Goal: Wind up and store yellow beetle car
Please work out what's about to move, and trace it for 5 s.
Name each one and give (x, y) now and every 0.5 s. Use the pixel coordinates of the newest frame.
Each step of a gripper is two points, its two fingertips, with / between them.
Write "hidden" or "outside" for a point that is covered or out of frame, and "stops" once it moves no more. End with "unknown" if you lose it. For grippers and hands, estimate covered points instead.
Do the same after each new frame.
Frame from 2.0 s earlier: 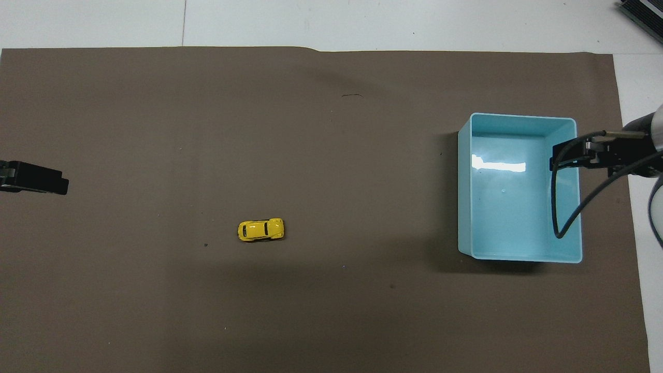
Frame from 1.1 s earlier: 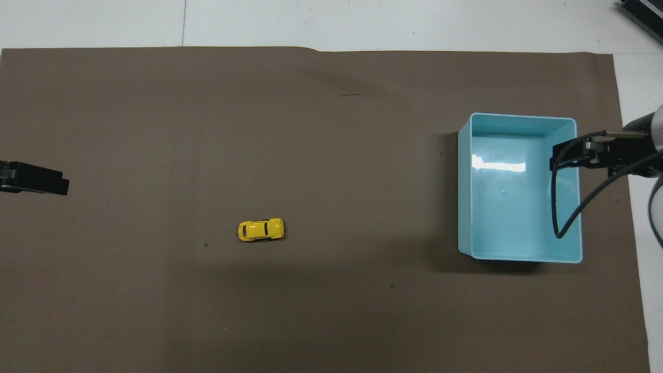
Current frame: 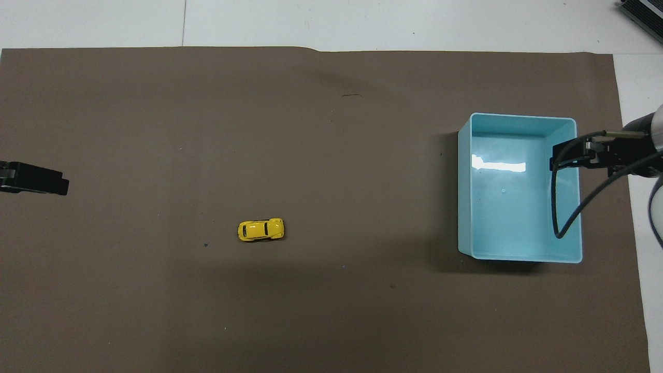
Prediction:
robot's left gripper: (59, 186)/outside (59, 186)/outside (59, 186)/outside (59, 186)/outside (60, 184)/outside (68, 183)/(5, 200) (76, 182)/(23, 220) (92, 178)/(69, 231) (135, 184)/(133, 233) (189, 190)/(197, 234) (232, 199)/(242, 237)

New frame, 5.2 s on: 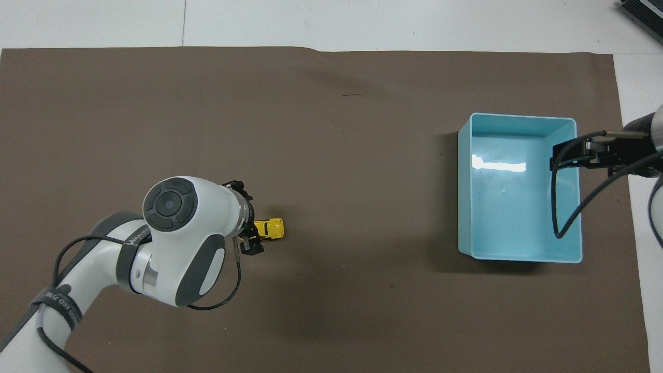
yellow toy beetle car: (261, 230) (261, 230) (263, 233) (258, 233) (228, 235) (209, 237) (243, 230) (305, 218) (408, 197) (427, 191) (427, 191)
robot's left gripper: (248, 199)/(260, 235) (260, 212)/(272, 246) (262, 221)/(270, 241) (258, 223)/(263, 240) (227, 224)/(232, 242) (205, 225)/(210, 242) (197, 213)/(206, 243) (194, 195)/(205, 231) (194, 186)/(204, 223) (193, 168)/(199, 208) (189, 150)/(189, 193)

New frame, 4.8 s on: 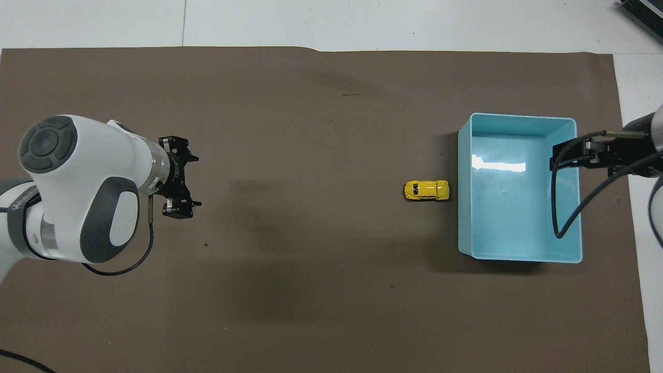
robot's left gripper: (192, 159)/(195, 200) (184, 142)/(176, 186) (172, 140)/(147, 179) (162, 152)/(122, 177) (148, 168)/(100, 175) (127, 175)/(76, 174) (100, 176)/(44, 172) (77, 179)/(15, 175) (73, 182)/(9, 177) (69, 182)/(5, 177) (63, 181)/outside
robot's right gripper: (609, 170)/(554, 165) (608, 172)/(554, 166) (594, 175)/(540, 170) (550, 185)/(501, 169) (515, 197)/(474, 168) (480, 200)/(455, 161) (452, 202)/(441, 162) (434, 203)/(426, 165) (432, 210)/(424, 174) (429, 206)/(424, 181) (425, 203)/(421, 186)

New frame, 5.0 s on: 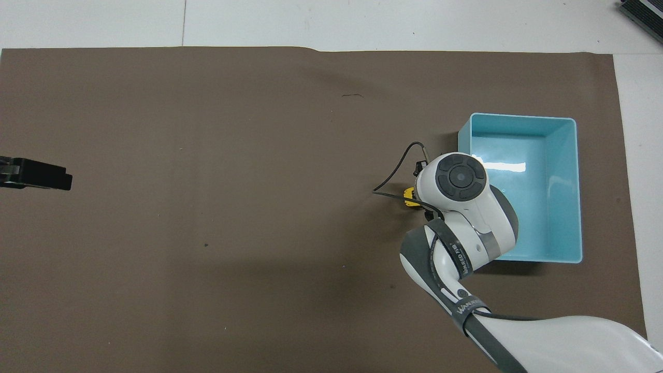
yellow toy beetle car: (427, 197) (431, 191) (435, 190) (461, 183) (493, 181) (525, 186) (522, 191) (513, 207) (507, 211) stops
robot's right gripper: (425, 203)/(421, 186) (430, 198)/(426, 179) (434, 200)/(428, 181) (464, 191)/(453, 174) (496, 187)/(482, 172) (535, 191)/(517, 182) (531, 196)/(512, 191) (520, 214)/(503, 211) (516, 215)/(499, 214) (524, 207)/(494, 208) (552, 184)/(512, 185)

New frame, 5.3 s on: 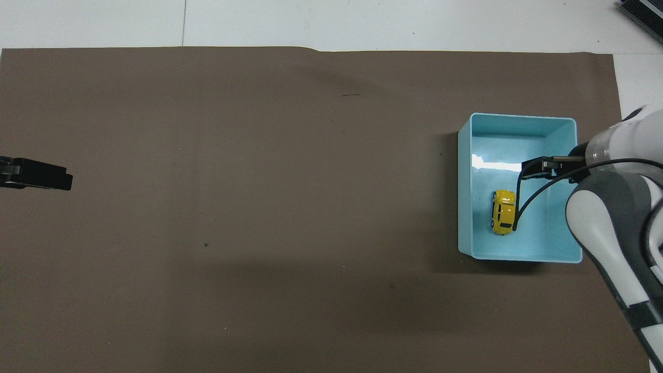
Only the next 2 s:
robot's right gripper: (568, 178)/(525, 175) (585, 180)/(538, 174) (587, 179)/(537, 173) (612, 179)/(558, 173) (611, 172)/(558, 167)

